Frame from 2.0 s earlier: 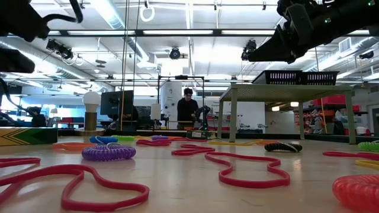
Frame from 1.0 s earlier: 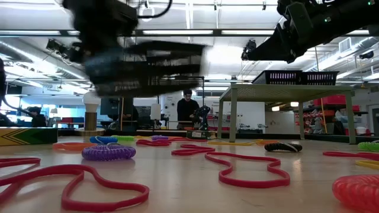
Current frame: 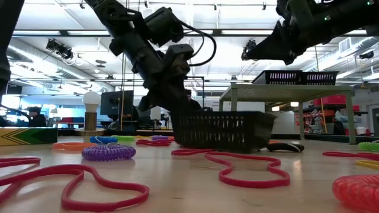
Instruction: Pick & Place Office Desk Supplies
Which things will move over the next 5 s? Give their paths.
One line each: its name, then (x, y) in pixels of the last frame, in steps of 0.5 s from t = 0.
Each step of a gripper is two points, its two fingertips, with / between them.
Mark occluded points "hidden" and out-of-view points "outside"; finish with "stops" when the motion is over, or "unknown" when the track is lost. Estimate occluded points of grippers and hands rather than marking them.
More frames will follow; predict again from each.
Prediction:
black plastic basket: (223, 130) (223, 130) (223, 130) (223, 130) (234, 129) (237, 118) (233, 98) (231, 120) (223, 132) stops
black coil keychain: (285, 147) (285, 147) (285, 147) (285, 147) (289, 147) (299, 148) (303, 149) stops
robot's left gripper: (183, 115)/(188, 110) (179, 84)/(180, 79) (153, 79)/(153, 77) (149, 86)/(149, 84) (149, 86)/(149, 84) (149, 86)/(149, 84) (149, 86)/(149, 84) (149, 86)/(149, 84) (150, 85)/(150, 83) (154, 64)/(154, 59) (156, 67)/(156, 64)
robot's right gripper: (247, 54)/(247, 55) (254, 46)/(253, 47) (243, 67)/(242, 68) (269, 93)/(258, 93) (269, 115)/(260, 113) (260, 105)/(259, 105) (229, 27)/(229, 27) (218, 20)/(218, 20) (244, 73)/(243, 76) (259, 99)/(260, 101) (261, 95)/(263, 97)

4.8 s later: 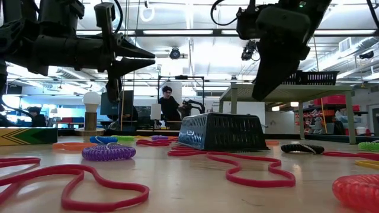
black plastic basket: (223, 132) (222, 132) (218, 131) (210, 123) (210, 109) (209, 111) (207, 113) (217, 122) (232, 133) stops
robot's left gripper: (155, 62)/(155, 57) (156, 99)/(156, 99) (181, 127)/(181, 127) (184, 130)/(184, 130) (186, 130)/(186, 130) (174, 145)/(174, 145) (174, 144)/(174, 145) (180, 135)/(183, 135) (174, 141)/(176, 145) (176, 135)/(176, 136) (170, 143)/(168, 143)
robot's right gripper: (255, 98)/(257, 99) (272, 124)/(272, 124) (253, 137)/(253, 137) (236, 106)/(236, 106) (231, 82)/(231, 83) (216, 77)/(216, 78) (214, 83)/(214, 84) (203, 70)/(203, 71) (228, 82)/(228, 83) (272, 102)/(273, 105) (275, 135)/(275, 136)

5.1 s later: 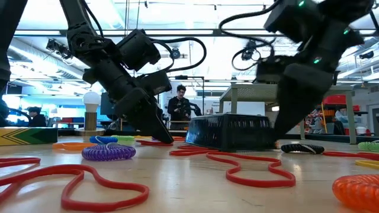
black plastic basket: (232, 133) (228, 126) (225, 119) (228, 109) (218, 93) (177, 88) (103, 114) (103, 114) (103, 114) (107, 113) (148, 93)
robot's left gripper: (171, 142)/(168, 143) (187, 126)/(185, 124) (201, 110)/(201, 108) (212, 97)/(212, 94) (215, 75)/(215, 71) (211, 58)/(210, 53) (204, 65)/(203, 60) (131, 74)/(133, 68) (112, 93)/(121, 85) (112, 92)/(113, 90) (132, 65)/(131, 64)
robot's right gripper: (271, 140)/(271, 141) (247, 140)/(247, 140) (244, 138)/(244, 138) (243, 137)/(243, 138) (233, 128)/(237, 131) (195, 106)/(203, 113) (186, 95)/(193, 101) (192, 98)/(197, 104) (192, 95)/(196, 100) (192, 94)/(195, 100) (212, 67)/(214, 75)

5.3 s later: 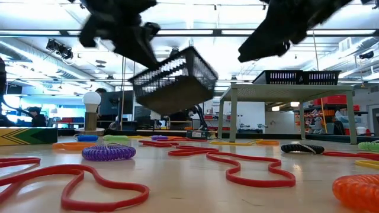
black plastic basket: (174, 82) (192, 89) (197, 86) (207, 80) (206, 71) (210, 44) (228, 64) (236, 75) (239, 76) (242, 79) (242, 79)
robot's left gripper: (158, 68)/(157, 68) (172, 78)/(172, 78) (176, 74)/(175, 75) (172, 70)/(170, 73) (151, 67)/(148, 69) (146, 59)/(147, 57) (143, 60)/(144, 57) stops
robot's right gripper: (241, 51)/(240, 59) (242, 39)/(234, 42) (228, 78)/(221, 76) (222, 74)/(221, 74) (218, 69)/(218, 69) (211, 25)/(211, 25) (232, 58)/(232, 58) (241, 68)/(240, 68) (244, 70)/(244, 70) (247, 70)/(245, 70) (247, 66)/(245, 64)

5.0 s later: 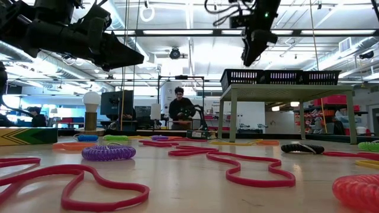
black coil keychain: (303, 149) (303, 149) (303, 149) (303, 149) (301, 147) (297, 146) (283, 128) (261, 73) (250, 40) (240, 53) (238, 76)
robot's right gripper: (247, 66)/(245, 64) (245, 64)/(244, 64) (290, 82)/(289, 82) (301, 123)/(294, 123) (289, 150)/(284, 149) (294, 152)/(289, 152) (293, 148)/(292, 147) (257, 64)/(257, 65) (245, 31)/(245, 31) (240, 59)/(241, 59) (235, 80)/(236, 80)

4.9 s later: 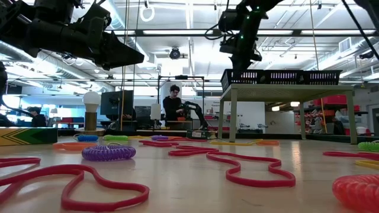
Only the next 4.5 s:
red rubber band: (159, 144) (159, 144) (159, 144) (159, 144) (159, 144) (159, 144) (159, 144) (159, 144) (157, 141) (143, 139)
robot's left gripper: (143, 59)/(144, 57) (143, 59)/(144, 57) (143, 59)/(144, 57) (144, 57)/(145, 53) (144, 57)/(145, 54) (149, 59)/(149, 54) (149, 116)/(148, 116) (154, 140)/(149, 142) (142, 146)/(138, 148) (141, 133)/(141, 133)
robot's right gripper: (235, 79)/(236, 79) (238, 70)/(243, 69) (241, 50)/(241, 50) (243, 65)/(243, 65) (247, 75)/(247, 76) stops

